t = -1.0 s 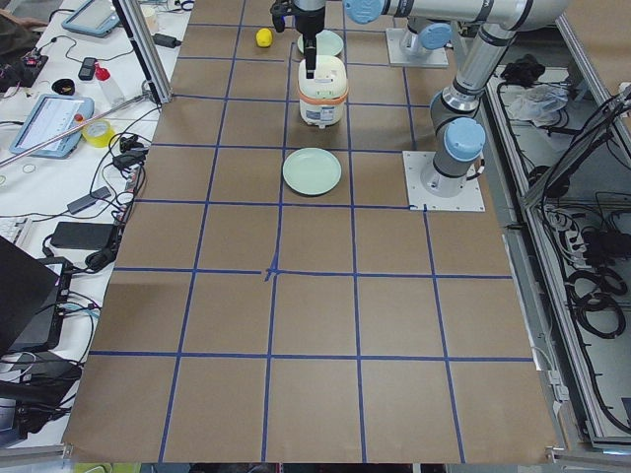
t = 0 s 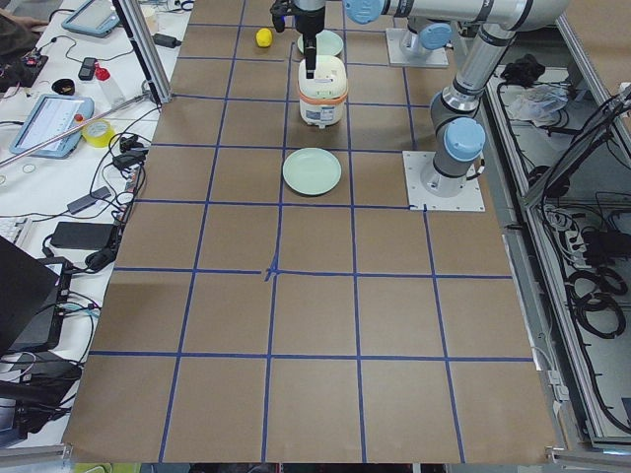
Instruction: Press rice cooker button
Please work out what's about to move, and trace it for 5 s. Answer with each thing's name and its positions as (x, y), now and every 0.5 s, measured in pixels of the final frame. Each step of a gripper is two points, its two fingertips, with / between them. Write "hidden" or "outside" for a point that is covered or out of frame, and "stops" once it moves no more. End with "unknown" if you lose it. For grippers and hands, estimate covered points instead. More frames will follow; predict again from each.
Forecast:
right gripper: outside outside outside (320, 20)/(320, 18) (320, 31)/(320, 29) (320, 41)/(320, 39) (320, 51)/(320, 49) (320, 56)/(320, 54) (320, 58)/(320, 56) (320, 59)/(320, 57) (320, 38)/(320, 36)

